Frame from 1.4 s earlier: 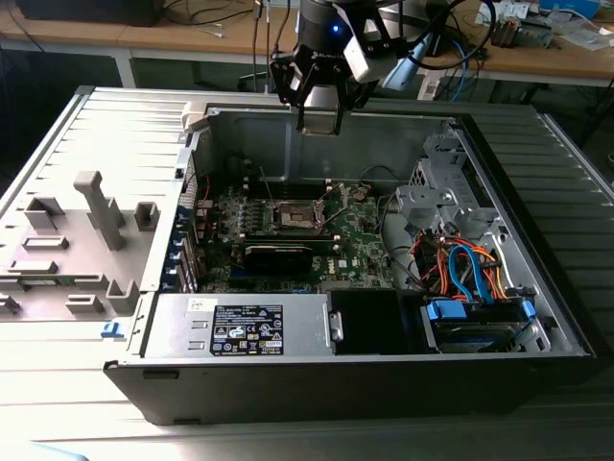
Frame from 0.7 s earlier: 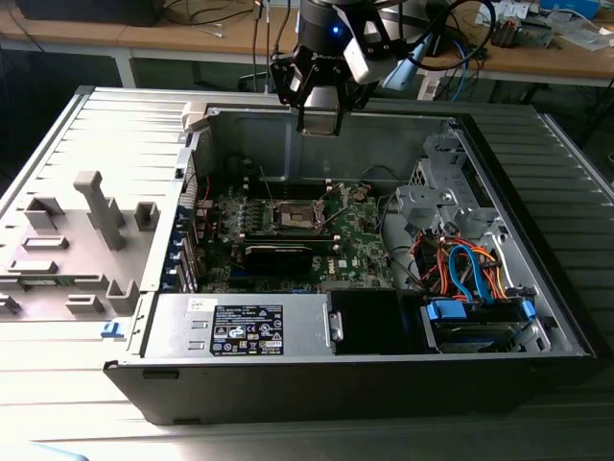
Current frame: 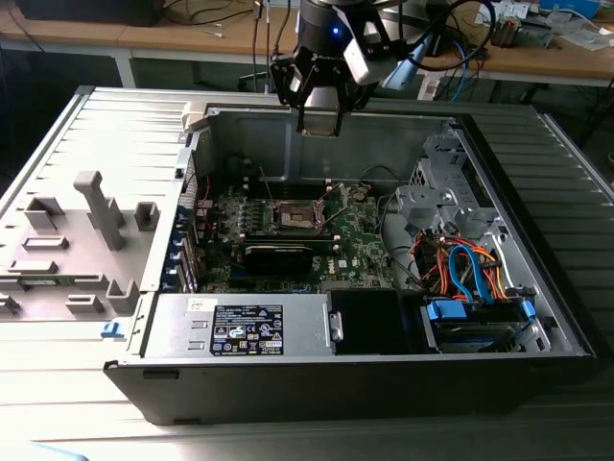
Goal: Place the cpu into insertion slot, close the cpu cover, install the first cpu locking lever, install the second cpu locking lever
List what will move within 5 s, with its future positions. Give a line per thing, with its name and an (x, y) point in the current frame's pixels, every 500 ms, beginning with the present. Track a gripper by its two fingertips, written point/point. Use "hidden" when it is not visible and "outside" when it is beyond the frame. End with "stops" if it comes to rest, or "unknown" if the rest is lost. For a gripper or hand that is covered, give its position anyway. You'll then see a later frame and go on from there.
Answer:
silver CPU chip: (319, 129) (319, 130) (319, 131) (319, 134) (318, 140) (318, 142) (317, 144) (317, 146) stops
gripper: (334, 132)/(302, 130) (334, 133)/(302, 131) (334, 135)/(302, 133) (334, 136)/(302, 134) (333, 143)/(302, 142) (333, 144)/(301, 143) (333, 146)/(301, 144) (332, 148)/(301, 146) stops

